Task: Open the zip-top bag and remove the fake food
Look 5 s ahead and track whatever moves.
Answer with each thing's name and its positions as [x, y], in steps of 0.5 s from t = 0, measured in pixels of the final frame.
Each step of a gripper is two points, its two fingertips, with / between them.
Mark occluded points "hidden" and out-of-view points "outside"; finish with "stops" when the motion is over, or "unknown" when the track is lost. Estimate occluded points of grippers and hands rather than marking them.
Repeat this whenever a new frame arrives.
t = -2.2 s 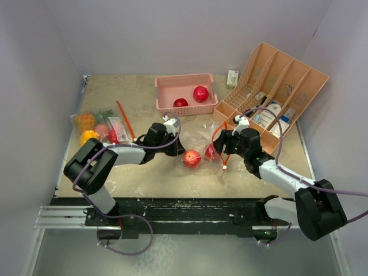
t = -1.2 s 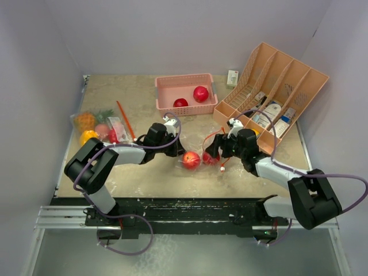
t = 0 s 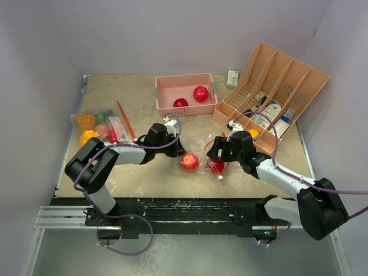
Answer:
clear zip-top bag with orange zipper: [200, 156] [200, 154] [202, 151] [199, 150] [196, 149] [189, 146] [189, 145] [192, 145] [193, 146] [195, 147] [196, 147]
red-yellow fake apple: [190, 162] [190, 161] [189, 158] [185, 156] [182, 154] [175, 151] [176, 155] [180, 158] [181, 158] stops
dark red fake pomegranate: [215, 165] [214, 165] [218, 168] [216, 168] [217, 165] [218, 159] [215, 112] [201, 100] [195, 101] stops
robot's left gripper: [186, 152]/[186, 152] [186, 151]/[186, 151] [187, 145]/[187, 145] [180, 142]/[180, 142] [177, 140]/[177, 140] [168, 140]/[168, 140] [166, 145]/[166, 145] [167, 152]/[167, 152] [169, 153]/[169, 153] [172, 150]/[172, 150] [173, 147]/[173, 147]
robot's right gripper: [208, 154]/[221, 154] [211, 157]/[224, 159] [210, 159]/[220, 161] [209, 159]/[222, 161] [207, 161]/[220, 163] [209, 156]/[222, 157] [206, 107]/[220, 108] [193, 97]/[206, 97] [194, 92]/[210, 90] [220, 116]/[226, 115] [222, 145]/[225, 145]

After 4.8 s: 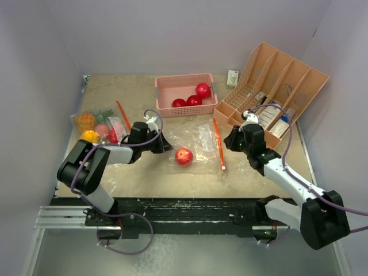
clear zip-top bag with orange zipper: [196, 147] [196, 147] [195, 144] [194, 141] [193, 140] [192, 141] [191, 141] [190, 139] [191, 134] [192, 131] [190, 140]
red-yellow fake apple: [183, 156] [183, 156] [183, 156] [183, 154] [181, 153] [178, 152] [177, 151] [177, 149] [184, 146] [194, 147] [198, 155]
robot's left gripper: [173, 147]/[173, 147] [173, 147]/[173, 147] [172, 148]/[172, 148] [172, 146]/[172, 146] [168, 144]/[168, 144] [166, 143]/[166, 143] [165, 143]/[165, 143] [166, 143]/[166, 143] [168, 125]/[168, 125] [169, 128]/[169, 128] [170, 133]/[170, 133]
robot's right gripper: [225, 140]/[228, 140] [215, 146]/[218, 146] [214, 143]/[214, 143] [218, 139]/[218, 139] [222, 140]/[222, 140] [223, 142]/[229, 143] [227, 146]/[227, 146] [214, 136]/[214, 136] [208, 139]/[209, 139] [205, 140]/[206, 140] [201, 143]/[207, 142]

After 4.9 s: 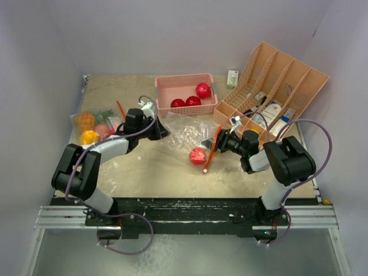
clear zip-top bag with orange zipper: [190, 140] [188, 140] [186, 141] [182, 143] [177, 144] [178, 147] [181, 147] [183, 145] [176, 134] [154, 105] [134, 82]
red-yellow fake apple: [198, 156] [196, 156] [193, 158] [201, 149] [209, 140] [205, 113] [196, 95] [190, 95] [186, 94] stops
dark red fake pomegranate: [193, 103] [193, 103] [193, 103] [193, 103] [193, 103] [193, 103] [196, 103] [201, 102] [204, 102] stops
robot's left gripper: [170, 133]/[170, 133] [169, 134]/[169, 134] [169, 135]/[169, 135] [166, 135]/[166, 135] [158, 138]/[158, 138] [160, 143]/[160, 143] [163, 147]/[163, 147] [161, 146]/[161, 146] [162, 137]/[162, 137] [158, 109]/[158, 109] [118, 96]/[118, 96]
robot's right gripper: [202, 142]/[207, 141] [191, 155]/[198, 152] [188, 156]/[195, 151] [190, 156]/[198, 152] [202, 146]/[214, 142] [202, 107]/[216, 104] [185, 88]/[198, 85] [180, 85]/[195, 81] [195, 86]/[213, 82] [223, 89]/[241, 88] [218, 104]/[235, 103]

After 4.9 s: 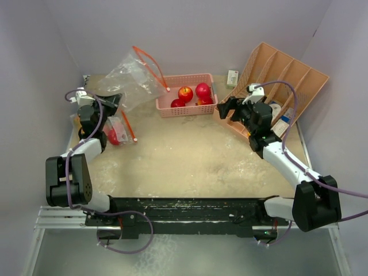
clear zip-top bag with orange zipper: [135, 79] [129, 99] [127, 98] [127, 99] [127, 99] [128, 96] [129, 90] [132, 89] [135, 90] stops
zip-top bag of mixed fake food: [102, 125] [102, 125] [102, 125] [102, 125] [102, 125] [103, 126] [103, 126] [117, 128] [144, 137] [153, 145] [154, 146]
robot's left gripper: [121, 94]/[121, 94] [114, 111]/[120, 98] [112, 111]/[127, 100] [120, 128]/[140, 126] [122, 132]/[141, 132] [125, 135]/[143, 133] [134, 136]/[146, 132] [145, 135]/[148, 134] [176, 143]/[176, 143] [180, 152]/[190, 153] [166, 137]/[174, 137]
robot's right gripper: [219, 104]/[235, 103] [218, 106]/[234, 105] [215, 107]/[230, 106] [214, 109]/[230, 108] [214, 110]/[230, 109] [215, 110]/[230, 109] [215, 112]/[230, 110] [215, 112]/[230, 110] [215, 112]/[230, 111] [210, 117]/[225, 115] [190, 130]/[205, 125]

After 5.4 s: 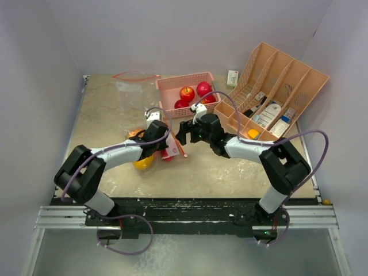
zip-top bag of mixed fake food: [154, 146] [155, 145] [152, 146] [153, 147] [167, 143] [180, 137] [182, 139] [181, 140] [181, 141] [183, 148] [186, 143]
robot's left gripper: [163, 144]/[163, 144] [164, 142]/[164, 142] [161, 143]/[161, 143] [153, 141]/[164, 139] [153, 132]/[171, 130] [163, 111]/[176, 111] [172, 102]/[175, 109] [179, 100]/[180, 109] [194, 103]/[193, 112] [191, 117]/[191, 117] [183, 111]/[183, 111]
robot's right gripper: [176, 136]/[191, 130] [169, 144]/[182, 140] [169, 150]/[174, 149] [173, 148]/[173, 148] [192, 137]/[192, 137] [204, 138]/[204, 138] [204, 140]/[204, 140] [200, 145]/[200, 145] [199, 146]/[199, 146] [204, 141]/[204, 141] [206, 138]/[214, 133]

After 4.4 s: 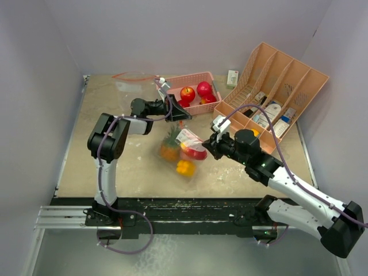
zip-top bag of mixed fake food: [182, 148] [187, 143] [184, 142] [181, 140] [180, 139] [179, 139] [179, 138] [177, 137] [172, 134] [169, 132] [168, 132]
robot's left gripper: [192, 117]/[192, 117] [184, 111]/[184, 111] [179, 111]/[179, 111] [176, 107]/[176, 107] [176, 106]/[176, 106] [176, 106]/[176, 106] [175, 105]/[175, 105] [174, 105]/[174, 105] [170, 100]/[170, 100] stops
robot's right gripper: [203, 142]/[203, 142] [208, 137]/[212, 135] [208, 135]/[221, 127] [201, 142]/[206, 137] [197, 146]/[204, 139] [196, 148]/[202, 140] [197, 147]/[200, 144] [200, 146]/[200, 146] [209, 133]/[209, 133] [193, 149]/[198, 141] [188, 153]/[192, 148]

